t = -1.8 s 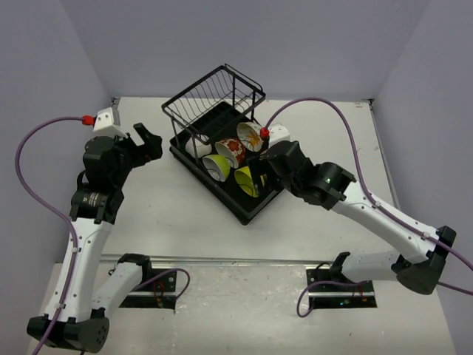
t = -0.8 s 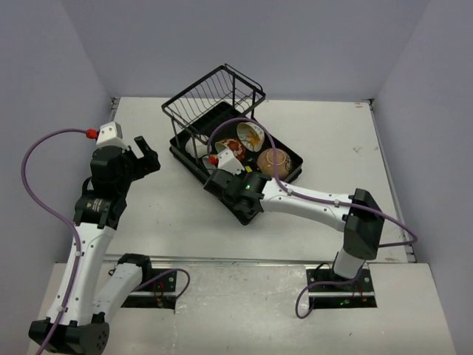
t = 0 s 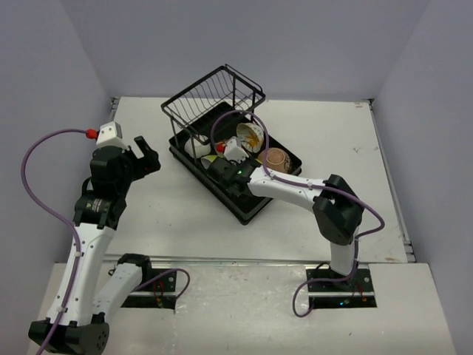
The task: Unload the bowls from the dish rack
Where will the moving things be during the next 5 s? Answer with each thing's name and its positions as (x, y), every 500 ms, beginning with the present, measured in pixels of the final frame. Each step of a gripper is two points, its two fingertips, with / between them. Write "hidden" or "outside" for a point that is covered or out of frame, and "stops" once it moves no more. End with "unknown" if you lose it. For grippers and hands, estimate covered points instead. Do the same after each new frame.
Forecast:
lime green bowl: (251, 171) (251, 171) (279, 144) (336, 136) (345, 148) (348, 156) (351, 160) stops
robot's left gripper: (130, 162)/(156, 153) (135, 171)/(160, 162) (118, 163)/(144, 149) (115, 159)/(141, 145) (120, 159)/(145, 146) (123, 157)/(149, 144) (125, 155)/(150, 144) (131, 154)/(156, 143) (134, 162)/(158, 151) (140, 164)/(163, 156) (136, 157)/(159, 149)
robot's right gripper: (266, 168)/(266, 168) (263, 168)/(263, 168) (299, 147)/(299, 147) (366, 141)/(367, 141) (355, 162)/(355, 163) (358, 173)/(358, 174) (355, 167)/(363, 175) (346, 142)/(358, 151) (291, 139)/(306, 140) (273, 145)/(286, 141) (258, 140)/(270, 135)

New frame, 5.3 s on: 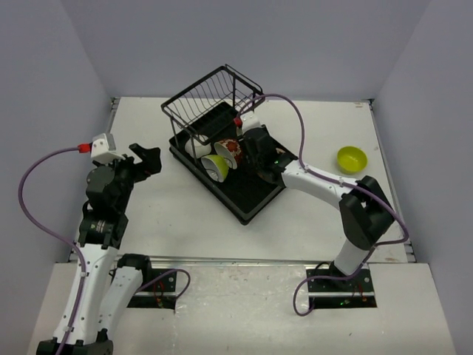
robot's right gripper: (252, 147)/(264, 141) (257, 142)/(266, 139) (256, 140)/(264, 137) (257, 133)/(259, 133) (260, 134)/(260, 134) (260, 133)/(261, 132) (259, 129)/(259, 129) (264, 132)/(265, 132) (262, 129)/(262, 129) (260, 125)/(260, 125) (258, 124)/(258, 124)

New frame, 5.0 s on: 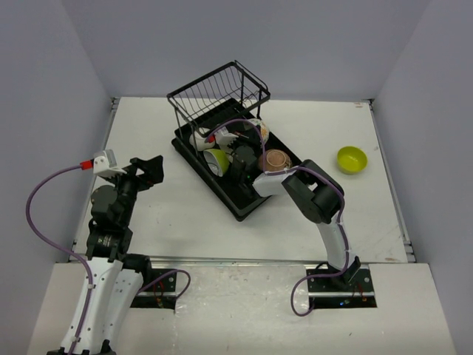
white bowl with orange flowers: (256, 132) (256, 131) (258, 128) (273, 122) (295, 127) (302, 143) (332, 157) (330, 166) (308, 162) (262, 192) (235, 184)
robot's left gripper: (137, 162)/(160, 156) (138, 163)/(161, 157) (138, 163)/(161, 157) (138, 163)/(161, 157) (136, 163)/(159, 156) (134, 161)/(158, 153) (133, 149)/(156, 140) (129, 158)/(153, 148) (148, 159)/(171, 154) (167, 185)/(185, 182) (182, 194)/(200, 191)
robot's right gripper: (258, 124)/(258, 124) (257, 123)/(257, 122) (257, 119)/(258, 119) (268, 118)/(269, 118) (299, 121)/(299, 121) (316, 136)/(316, 136) (352, 157)/(352, 157) (348, 168)/(349, 169) (322, 160)/(323, 160) (276, 189)/(276, 189) (248, 172)/(248, 172)

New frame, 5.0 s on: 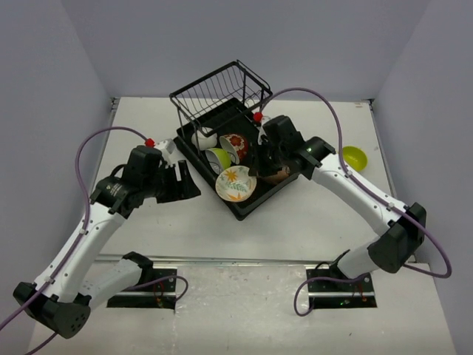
white bowl with orange flowers: (236, 183) (220, 186) (213, 185) (209, 185) (202, 184) (168, 181) (145, 166) (134, 165) (123, 164) (122, 167) (123, 170)
robot's left gripper: (181, 195)/(200, 192) (187, 191)/(206, 187) (195, 191)/(209, 188) (204, 187)/(204, 187) (190, 187)/(190, 187) (155, 188)/(155, 188) (135, 176)/(135, 176) (122, 181)/(122, 181) (114, 174)/(114, 174) (112, 177)/(113, 176) (111, 184)/(119, 173)
robot's right gripper: (250, 173)/(251, 173) (233, 175)/(234, 175) (223, 169)/(223, 169) (227, 174)/(227, 174) (215, 174)/(232, 166) (236, 168)/(259, 156) (245, 151)/(261, 143) (230, 154)/(244, 148) (224, 155)/(237, 149) (229, 159)/(242, 154) (232, 159)/(244, 155)

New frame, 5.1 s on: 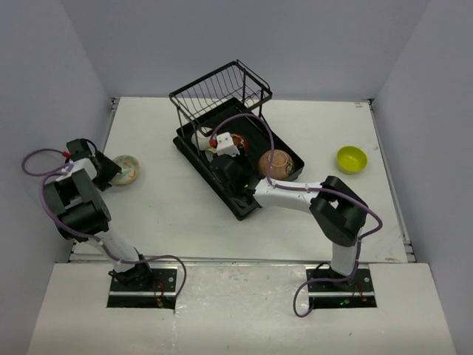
red patterned bowl: (234, 148) (234, 146) (234, 145) (234, 145) (234, 144) (243, 147) (245, 147) (259, 146) (272, 146) (287, 121) (298, 106)
robot's left gripper: (110, 184)/(120, 173) (106, 181)/(119, 166) (101, 172)/(114, 155) (96, 164)/(109, 146) (97, 162)/(110, 144) (98, 163)/(111, 145) (100, 164)/(112, 146) (105, 152)/(119, 137) (134, 147)/(151, 141) (139, 153)/(156, 149) (144, 154)/(160, 150)
robot's right gripper: (232, 159)/(245, 155) (234, 151)/(245, 148) (244, 148)/(248, 147) (245, 147)/(248, 146) (246, 145)/(248, 145) (257, 146)/(258, 146) (259, 145)/(260, 145) (273, 143)/(275, 142) (287, 151)/(288, 151) (306, 116)/(308, 116) (329, 97)/(331, 97)

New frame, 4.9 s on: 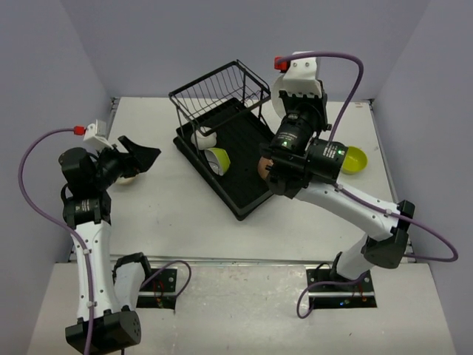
red patterned bowl: (293, 98) (313, 133) (333, 168) (297, 182) (258, 174) (246, 175) (242, 178) (227, 182) (199, 180) (164, 185) (140, 190)
robot's left gripper: (142, 154)/(158, 150) (148, 152)/(164, 148) (152, 151)/(169, 148) (180, 159)/(197, 160) (218, 176)/(236, 182) (229, 174)/(243, 178) (235, 171)/(240, 172) (216, 174)/(220, 175) (191, 180)/(195, 180) (141, 189)/(144, 187) (123, 200)/(126, 198)
robot's right gripper: (325, 92)/(327, 93) (367, 141)/(369, 141) (358, 164)/(360, 165) (319, 174)/(321, 174) (270, 167)/(271, 167) (259, 166)/(260, 165) (257, 170)/(259, 169) (241, 171)/(244, 170) (227, 175)/(253, 161) (251, 168)/(279, 159) (239, 161)/(254, 155)

